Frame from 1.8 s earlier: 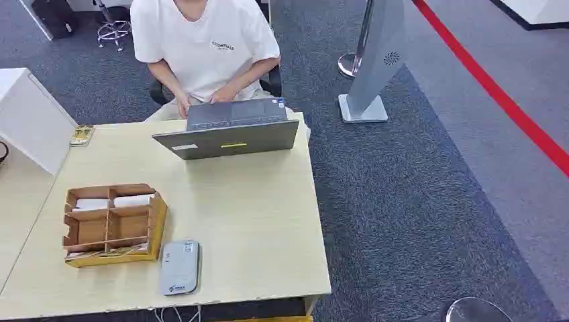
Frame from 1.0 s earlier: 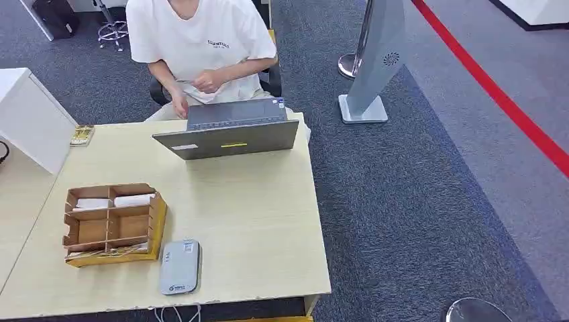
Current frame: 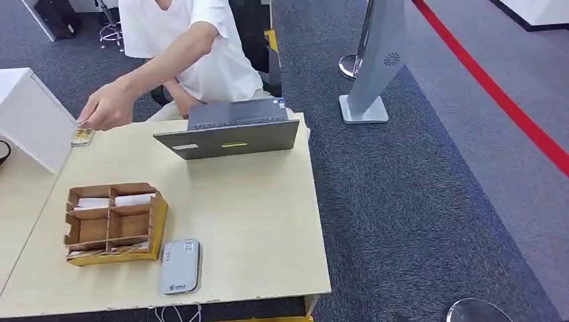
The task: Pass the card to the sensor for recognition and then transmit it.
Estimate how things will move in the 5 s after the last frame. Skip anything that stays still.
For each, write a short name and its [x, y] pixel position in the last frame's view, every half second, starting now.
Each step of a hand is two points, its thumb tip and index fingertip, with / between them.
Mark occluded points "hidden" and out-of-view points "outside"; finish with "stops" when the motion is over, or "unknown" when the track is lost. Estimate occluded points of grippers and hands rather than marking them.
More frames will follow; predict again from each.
white card: [82, 125] [42, 139] [23, 152] [23, 151] [14, 150] [30, 160] [69, 175] [97, 188] [126, 204] [148, 216] [160, 230]
robot hand: outside outside [25, 158]/[2, 146] [24, 156]/[10, 145] [18, 152]/[14, 144] [42, 161]/[40, 154] [76, 178]/[74, 171] [97, 192]/[95, 185] [120, 208]/[121, 200] [141, 220]/[141, 212] [154, 234]/[154, 226]
human hand on the left: [196, 109]/[190, 117] [194, 108]/[189, 117] [193, 107]/[187, 117] [193, 107]/[187, 117] [194, 106]/[188, 116] [196, 100]/[192, 110] [200, 96]/[198, 105] [205, 95]/[202, 104] stops
human hand on the right: [80, 120]/[84, 127] [48, 131]/[56, 136] [37, 140]/[46, 145] [38, 141]/[44, 147] [55, 120]/[58, 127] [162, 95]/[166, 101] [197, 93]/[199, 100] [204, 94]/[203, 101] stops

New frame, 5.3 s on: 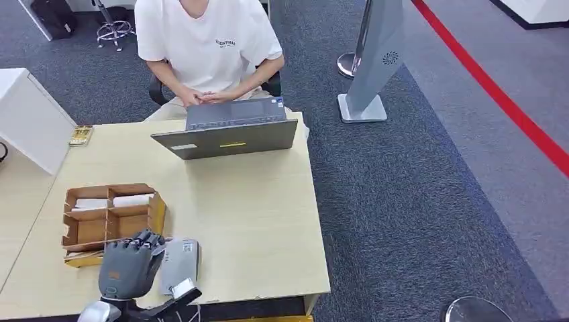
white card: [165, 245] [175, 258] [179, 264] [176, 258] [162, 240] [107, 153] [55, 74] [52, 67] [123, 106] [166, 127] [168, 129]
robot hand: [161, 248]/[162, 240] [171, 262]/[172, 253] [176, 267]/[177, 259] [172, 262]/[173, 254] [159, 244]/[159, 235] [100, 160]/[99, 150] [48, 82]/[45, 71] [38, 73]/[30, 52] [54, 95]/[20, 31] [97, 174]/[71, 120] [127, 233]/[109, 186]
human hand on the left: [204, 94]/[200, 105] [205, 94]/[201, 105] [205, 94]/[200, 104] [206, 94]/[201, 105] [206, 94]/[202, 105] [202, 100]/[196, 109] [196, 106]/[189, 115] [195, 107]/[188, 117] [193, 106]/[187, 116] [192, 106]/[185, 116] [196, 103]/[188, 113]
human hand on the right: [204, 94]/[199, 99] [204, 94]/[200, 99] [204, 94]/[200, 98] [204, 94]/[200, 99] [204, 94]/[201, 99] [154, 88]/[148, 77] [66, 76]/[59, 40] [70, 83]/[47, 61] [130, 106]/[118, 103] [160, 104]/[155, 112] [173, 93]/[172, 103]

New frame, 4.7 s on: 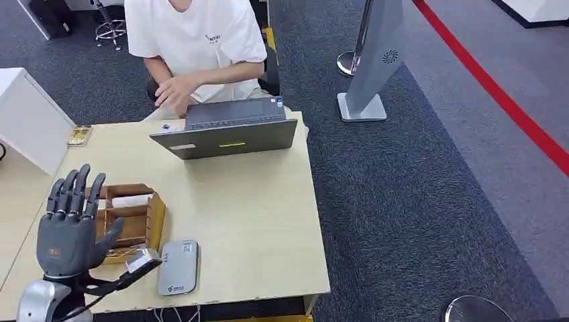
robot hand: [121, 221]/[101, 175] [130, 241]/[114, 193] [138, 259]/[124, 208] [139, 263]/[126, 212] [133, 269]/[119, 218] [128, 273]/[113, 222] [123, 268]/[105, 218] [124, 267]/[105, 219] [117, 268]/[95, 221] [113, 268]/[90, 222] [118, 263]/[99, 219]
human hand on the left: [192, 106]/[184, 116] [198, 102]/[191, 111] [203, 99]/[197, 107] stops
human hand on the right: [158, 93]/[156, 104] [182, 94]/[183, 103] [201, 94]/[203, 102] [200, 87]/[201, 102] stops

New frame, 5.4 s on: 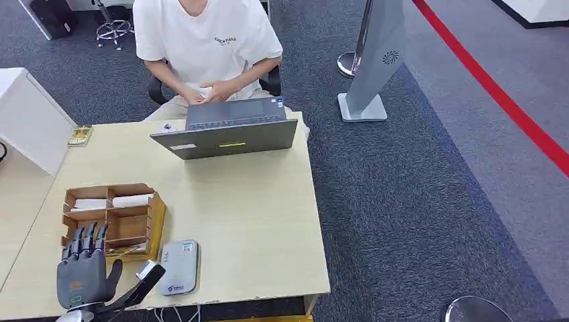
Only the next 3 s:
yellow patterned card: [117, 252] [118, 251] [120, 250] [102, 221] [76, 181] [50, 136] [38, 113]
robot hand: [118, 261]/[103, 225] [114, 258]/[107, 238] [111, 256]/[110, 248] [92, 231]/[90, 221] [67, 192]/[64, 181] [45, 145]/[43, 134] [37, 119]/[35, 107]
human hand on the left: [204, 98]/[198, 107] [204, 97]/[198, 107] [204, 97]/[198, 107] [198, 103]/[192, 112] [194, 107]/[187, 117] stops
human hand on the right: [200, 85]/[203, 101] [200, 86]/[203, 101] [200, 86]/[202, 101] [173, 89]/[165, 91] [124, 105]/[103, 95] [69, 119]/[46, 108] [52, 109]/[37, 104]

